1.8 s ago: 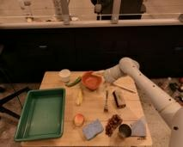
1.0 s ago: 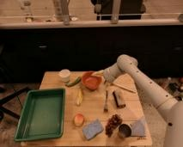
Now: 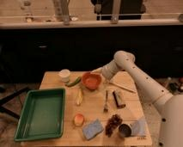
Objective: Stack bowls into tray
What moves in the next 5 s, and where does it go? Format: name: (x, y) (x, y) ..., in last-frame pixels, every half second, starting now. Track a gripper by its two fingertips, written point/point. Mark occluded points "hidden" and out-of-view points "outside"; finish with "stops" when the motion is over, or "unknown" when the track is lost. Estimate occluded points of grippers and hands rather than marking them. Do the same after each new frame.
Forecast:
red bowl: (92, 81) (92, 81) (92, 81) (92, 81) (92, 81) (92, 81) (92, 81) (90, 82) (86, 83) (83, 84) (79, 85)
robot's right gripper: (103, 87)/(90, 74) (102, 85)/(89, 74) (103, 87)/(91, 76) (105, 89)/(93, 77) (106, 92)/(95, 80) (105, 93)/(94, 81) (105, 93)/(94, 81) (104, 92)/(94, 83) (100, 89)/(97, 86) (98, 86)/(97, 85) (98, 84)/(97, 83)

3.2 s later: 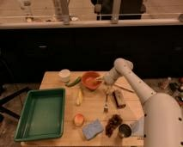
red bowl: (92, 81) (88, 82) (85, 83) (81, 84) (78, 85) (74, 86) (71, 87) (67, 89) (64, 90) (60, 91) (57, 92)
robot's right gripper: (105, 93)/(94, 81) (102, 91)/(95, 84) (98, 88)/(97, 87) (98, 85)/(97, 84) (97, 83)/(96, 83) (95, 84)/(94, 83) (92, 86)/(90, 85) (87, 88)/(86, 87) (82, 90)/(80, 90) (75, 93)/(74, 92) (67, 96)/(65, 95)

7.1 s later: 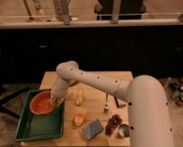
red bowl: (43, 103) (42, 104) (41, 104) (39, 104) (39, 105) (40, 105) (40, 105) (42, 106) (45, 108) stops
robot's right gripper: (53, 106)/(51, 106) (52, 106)/(50, 106) (51, 107)/(49, 107) (49, 107)/(47, 107) (48, 108)/(47, 107) (49, 108)/(48, 108) (52, 109)/(46, 107) (59, 110)/(40, 106) (60, 110)/(40, 105) (60, 109)/(39, 105) (60, 106)/(40, 101)

